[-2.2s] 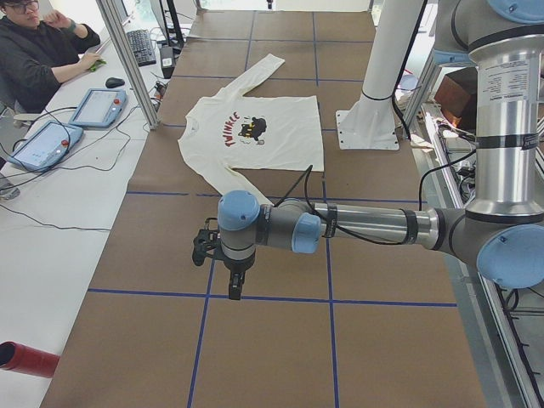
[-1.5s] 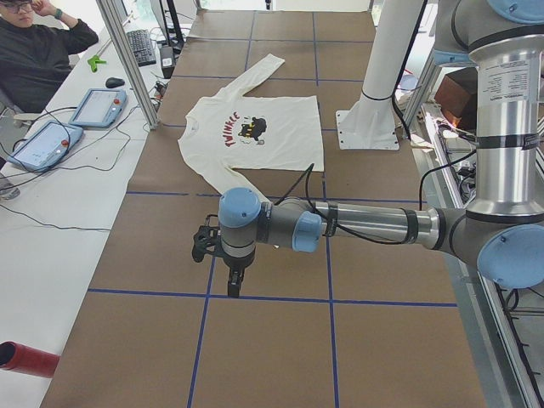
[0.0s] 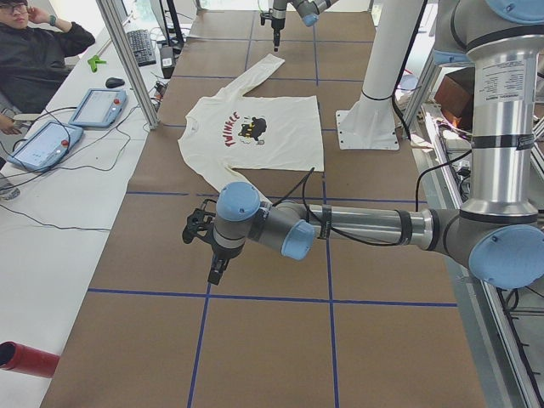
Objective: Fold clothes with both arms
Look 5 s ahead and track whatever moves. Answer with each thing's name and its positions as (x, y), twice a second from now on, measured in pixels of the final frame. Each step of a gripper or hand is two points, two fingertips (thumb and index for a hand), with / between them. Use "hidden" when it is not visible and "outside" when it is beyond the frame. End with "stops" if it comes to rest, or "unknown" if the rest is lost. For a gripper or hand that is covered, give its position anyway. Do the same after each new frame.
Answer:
robot's right gripper: (278, 55)/(277, 48) (280, 60)/(278, 53) (281, 62)/(279, 55) (279, 63)/(278, 56) (279, 62)/(278, 54) (279, 61)/(278, 54) (279, 61)/(278, 56) (278, 61)/(278, 57) (277, 57)/(277, 57) (275, 55)/(275, 55) (260, 63)/(260, 63)

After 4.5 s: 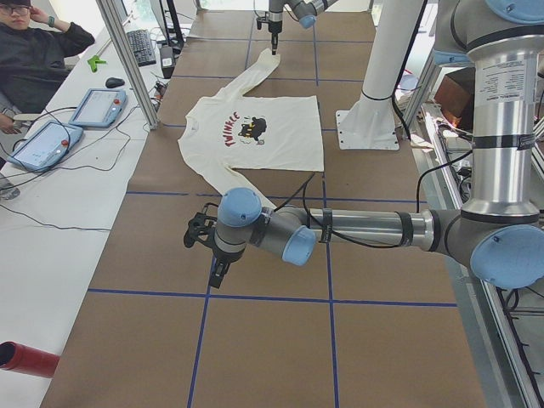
robot's left gripper: (217, 281)/(229, 253) (217, 281)/(229, 253) (216, 282)/(228, 254) (215, 285)/(227, 257) (216, 287)/(227, 258) (216, 287)/(228, 259) (216, 286)/(227, 258) (215, 285)/(227, 257) (219, 270)/(225, 242) (241, 252)/(240, 225) (264, 233)/(256, 211)
robot's right gripper: (275, 55)/(275, 55) (261, 63)/(261, 63) (233, 76)/(233, 76) (207, 95)/(207, 95) (215, 126)/(215, 126) (215, 130)/(215, 130) (222, 138)/(222, 137) (226, 141)/(227, 136) (235, 133)/(238, 125) (237, 104)/(241, 94) (244, 72)/(245, 62)

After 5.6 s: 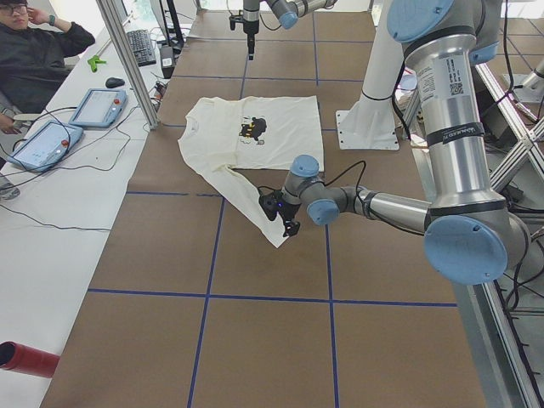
robot's left gripper: (283, 234)/(272, 215) (288, 243)/(276, 225) (289, 244)/(277, 226) (292, 243)/(280, 225) (292, 242)/(281, 227) (291, 240)/(282, 228) (289, 238)/(284, 231) (287, 235)/(285, 232) (286, 224)/(285, 223) (260, 193)/(259, 193) (219, 151)/(219, 150)
robot's right gripper: (252, 61)/(251, 52) (253, 60)/(252, 52) (253, 60)/(252, 51) (253, 60)/(252, 51) (253, 60)/(253, 51) (253, 60)/(253, 51) (253, 60)/(253, 51) (253, 60)/(253, 51) (254, 59)/(253, 50) (261, 52)/(261, 44) (267, 48)/(267, 39)

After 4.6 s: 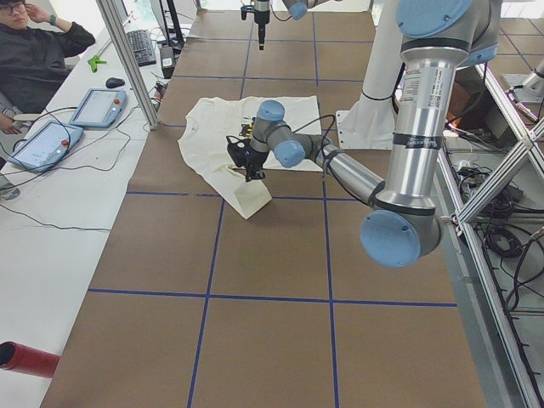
robot's left gripper: (249, 182)/(249, 181) (212, 138)/(212, 137) (210, 92)/(210, 92) (214, 96)/(213, 96) (223, 96)/(222, 93) (228, 100)/(225, 86) (236, 113)/(233, 96) (249, 133)/(249, 116) (263, 142)/(263, 124) stops
robot's right gripper: (262, 51)/(262, 42) (268, 47)/(268, 39) (269, 47)/(269, 38) (268, 47)/(269, 38) (268, 47)/(269, 39) (268, 47)/(269, 39) (268, 54)/(270, 47) (280, 73)/(283, 66) (302, 95)/(305, 87) (312, 102)/(314, 93) (312, 103)/(313, 94)

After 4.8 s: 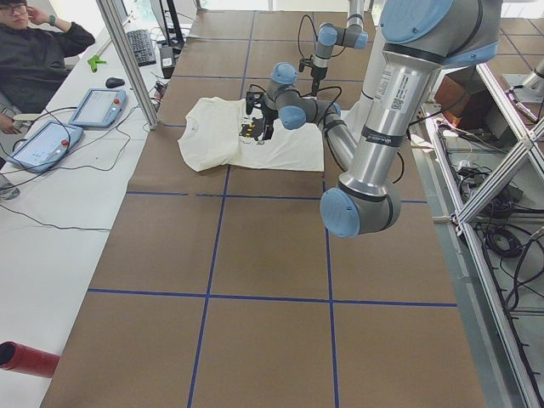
robot's left gripper: (264, 139)/(265, 121) (264, 139)/(265, 121) (265, 139)/(265, 121) (266, 144)/(266, 126) (293, 162)/(288, 144) (318, 172)/(311, 157) (322, 176)/(315, 162) (322, 175)/(315, 163) (321, 173)/(317, 166) (321, 167)/(321, 166) (322, 163)/(322, 163)
robot's right gripper: (312, 103)/(314, 94) (312, 103)/(313, 95) (312, 101)/(312, 100) (311, 99)/(311, 98) (310, 95)/(310, 95) (309, 94)/(309, 94) stops

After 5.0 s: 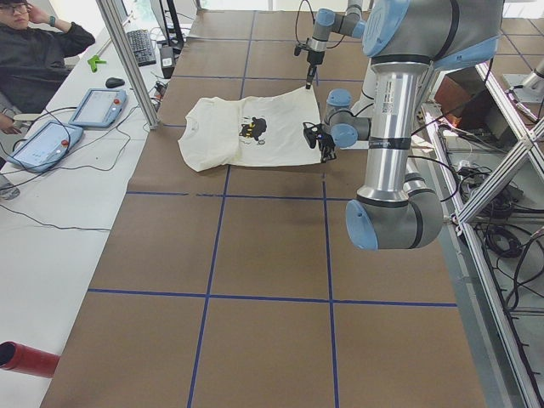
cream long-sleeve shirt with cat print: (251, 131) (267, 129) (281, 128) (273, 129) (266, 131) (259, 133) (257, 133) stops
hand on the right: (29, 18)/(26, 7) (29, 18)/(26, 7) (29, 18)/(26, 8) (29, 19)/(26, 9) (29, 20)/(27, 10) (30, 20)/(28, 11) (35, 12)/(31, 5) (40, 5)/(35, 0) stops
robot's left gripper: (323, 163)/(322, 163) (334, 149)/(334, 149) (354, 133)/(354, 133) (351, 130)/(351, 129) (324, 134)/(324, 134) (280, 136)/(280, 136) (252, 148)/(252, 148) (237, 159)/(237, 159) (233, 165)/(233, 164) stops
robot's right gripper: (308, 91)/(308, 90) (317, 81)/(317, 81) (336, 73)/(336, 72) (326, 72)/(326, 72) (289, 70)/(289, 70) (264, 73)/(264, 73) (246, 81)/(246, 81) (234, 87)/(235, 87) (232, 90)/(232, 90) stops

